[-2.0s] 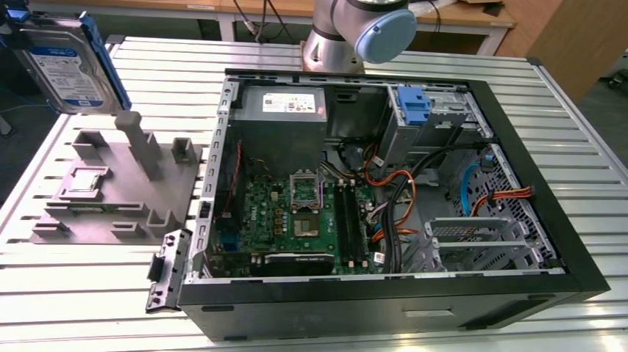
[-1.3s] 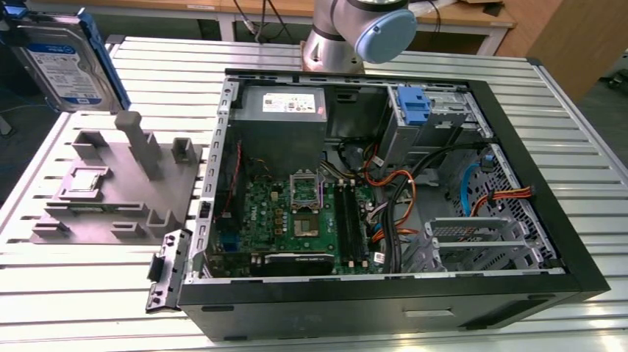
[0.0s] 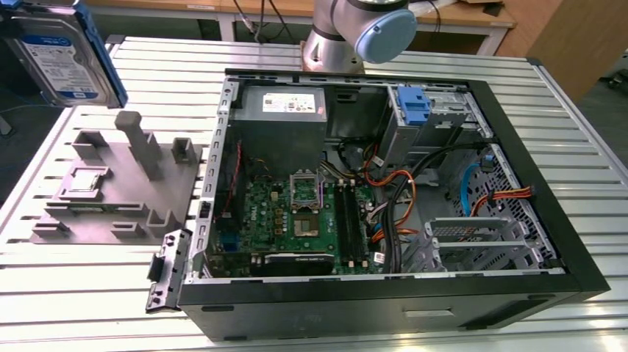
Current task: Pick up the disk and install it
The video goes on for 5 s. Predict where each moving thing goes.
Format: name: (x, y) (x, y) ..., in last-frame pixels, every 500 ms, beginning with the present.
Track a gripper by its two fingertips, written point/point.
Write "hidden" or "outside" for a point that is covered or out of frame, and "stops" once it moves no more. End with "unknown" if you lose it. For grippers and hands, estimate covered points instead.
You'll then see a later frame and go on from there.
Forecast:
hard disk in blue caddy: (67, 57) (65, 55) (64, 53) (64, 52) (64, 52) (64, 52) (62, 49) (60, 45) (58, 42) stops
gripper: (28, 27)/(17, 38) (27, 24)/(15, 35) (25, 22)/(14, 33) (24, 20)/(13, 32) (24, 20)/(12, 31) (23, 20)/(12, 32) (22, 18)/(10, 29) (18, 12)/(6, 23) (15, 8)/(3, 19) (13, 5)/(0, 16) (12, 3)/outside

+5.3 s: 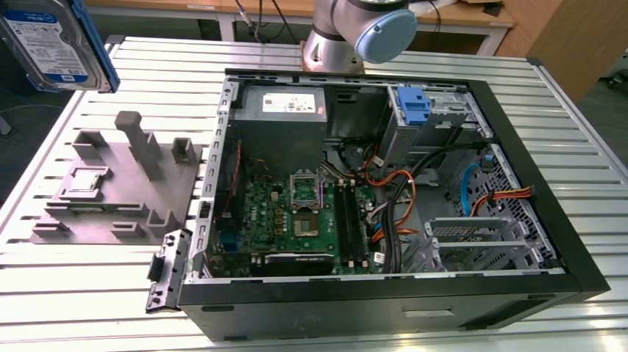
hard disk in blue caddy: (56, 37) (55, 36) (55, 34) (54, 32) (53, 30) (52, 27) (50, 24) (49, 21) (47, 18) (45, 15) (44, 12)
gripper: (11, 2)/outside (11, 1)/outside outside outside outside outside outside outside outside outside outside

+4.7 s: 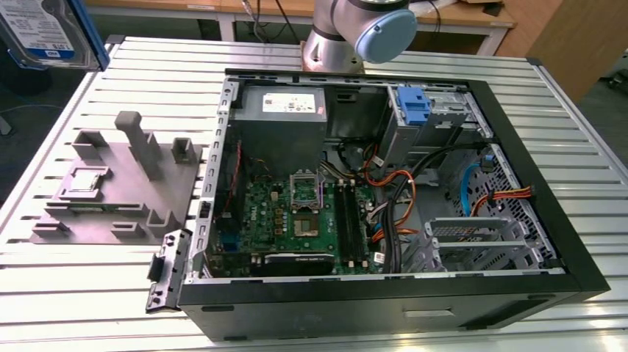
hard disk in blue caddy: (44, 14) (43, 10) (42, 7) (40, 4) (38, 2) stops

